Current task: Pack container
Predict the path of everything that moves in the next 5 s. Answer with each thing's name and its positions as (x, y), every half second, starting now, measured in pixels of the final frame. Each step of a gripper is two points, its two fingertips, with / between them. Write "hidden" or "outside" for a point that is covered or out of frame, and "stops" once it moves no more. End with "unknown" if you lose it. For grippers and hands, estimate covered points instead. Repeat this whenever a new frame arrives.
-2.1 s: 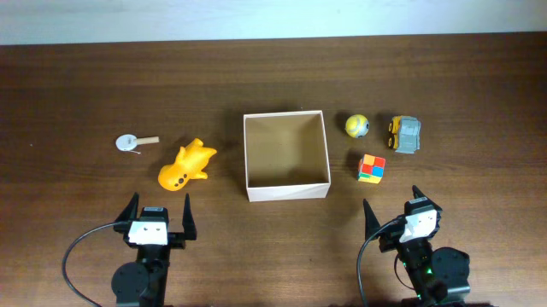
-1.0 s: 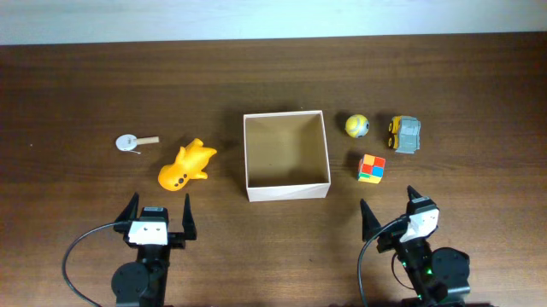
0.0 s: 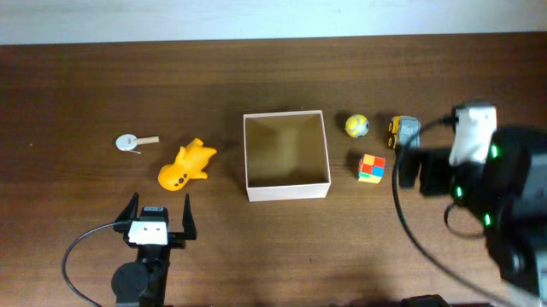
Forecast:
grey and yellow toy truck: (404, 134) (404, 134) (404, 134) (404, 134) (404, 134) (404, 134) (404, 132) (403, 122) (384, 91) (309, 99) (265, 124)
robot's right gripper: (396, 144)/(450, 139) (385, 121)/(432, 114) (401, 123)/(443, 130) (387, 122)/(425, 129) (383, 130)/(419, 134) (386, 137)/(410, 139) (388, 138)/(408, 140) (395, 124)/(416, 126) (369, 93)/(386, 96) (289, 111)/(303, 108) (249, 134)/(271, 127)

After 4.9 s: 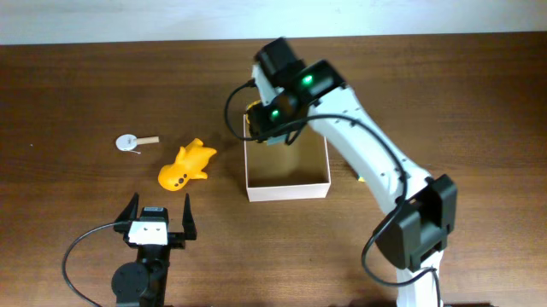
grey and yellow toy truck: (266, 122) (262, 132) (260, 136) (259, 135) (260, 136) (262, 140) (264, 148) (263, 147) (258, 144) (260, 150) (262, 155)
robot's right gripper: (253, 132)/(274, 126) (251, 140)/(272, 136) (249, 138)/(270, 133) (249, 135)/(269, 131) (249, 140)/(270, 135) (249, 144)/(270, 140) (252, 153)/(273, 148) (249, 152)/(269, 145) (243, 148)/(268, 141) (244, 151)/(269, 142) (274, 135)/(295, 129)

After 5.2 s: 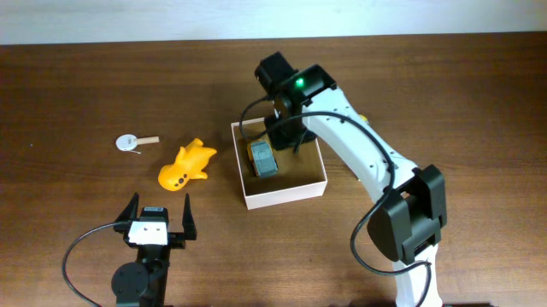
grey and yellow toy truck: (262, 158) (262, 158) (259, 157) (253, 156) (252, 155) (252, 155) (254, 154) (261, 149) (269, 141) stops
open white cardboard box: (279, 160) (279, 160) (279, 160) (279, 160) (279, 160) (279, 160) (280, 160) (285, 156) (293, 150) stops
robot's right gripper: (280, 145)/(295, 141) (283, 168)/(290, 166) (273, 168)/(280, 166) (263, 154)/(270, 152) (260, 149)/(266, 146) (284, 139)/(291, 138) (292, 134)/(299, 134) (300, 126)/(307, 128) (310, 118)/(316, 120) (293, 117)/(300, 118) (318, 112)/(349, 113)

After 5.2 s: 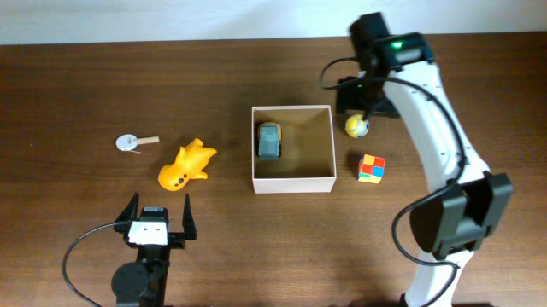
multicoloured puzzle cube: (371, 169) (371, 169) (371, 169) (371, 169) (371, 169) (372, 169) (372, 170) (373, 136) (348, 127) (318, 127) (312, 126)
robot's right gripper: (345, 109)/(381, 112) (370, 117)/(413, 121) (363, 151)/(402, 157) (354, 169)/(391, 174) (354, 170)/(385, 173) (361, 171)/(378, 172) (362, 172)/(378, 173) (362, 134)/(380, 135) (317, 113)/(332, 110) (294, 125)/(310, 123) (301, 128)/(318, 128)

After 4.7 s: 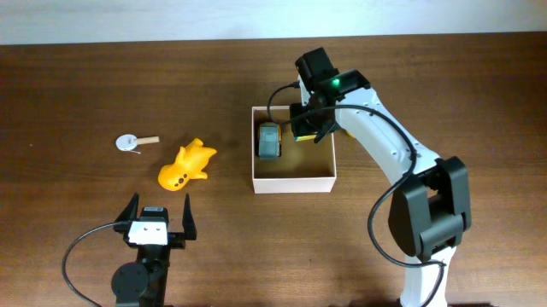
small yellow ball: (357, 126) hidden hidden hidden (357, 126) (357, 126) (357, 126) (358, 127) (360, 127) (362, 131) (352, 112)
robot's right gripper: (294, 129)/(311, 127) (303, 127)/(319, 127) (300, 127)/(323, 127) (284, 132)/(296, 130) (328, 101)/(349, 100) (356, 97)/(383, 100) (347, 113)/(376, 115) (346, 124)/(373, 126) (349, 128)/(368, 129) (351, 132)/(368, 133) (345, 107)/(362, 107)

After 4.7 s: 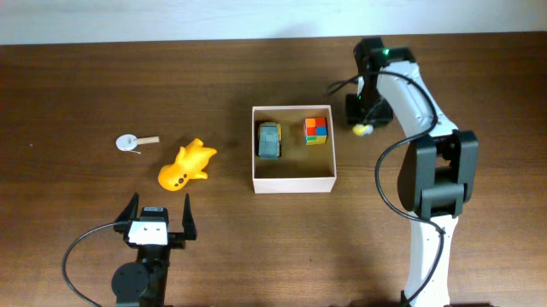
small yellow ball: (362, 125) (344, 101) (297, 117) (295, 127) (293, 138) stops
robot's left gripper: (138, 195)/(185, 195) (138, 195)/(185, 195) (138, 195)/(185, 195) (138, 195)/(185, 195) (138, 195)/(185, 195) (138, 195)/(185, 195) (138, 195)/(185, 195) (138, 195)/(185, 195) (135, 192)/(183, 192) (103, 166)/(161, 165) (156, 135)/(200, 142)
robot's right gripper: (353, 125)/(369, 126) (329, 103)/(344, 102) (287, 122)/(302, 116) (287, 133)/(303, 128) (284, 133)/(305, 126) (285, 122)/(311, 113) (366, 82)/(410, 83) (431, 121)/(472, 136) (428, 125)/(468, 140) stops

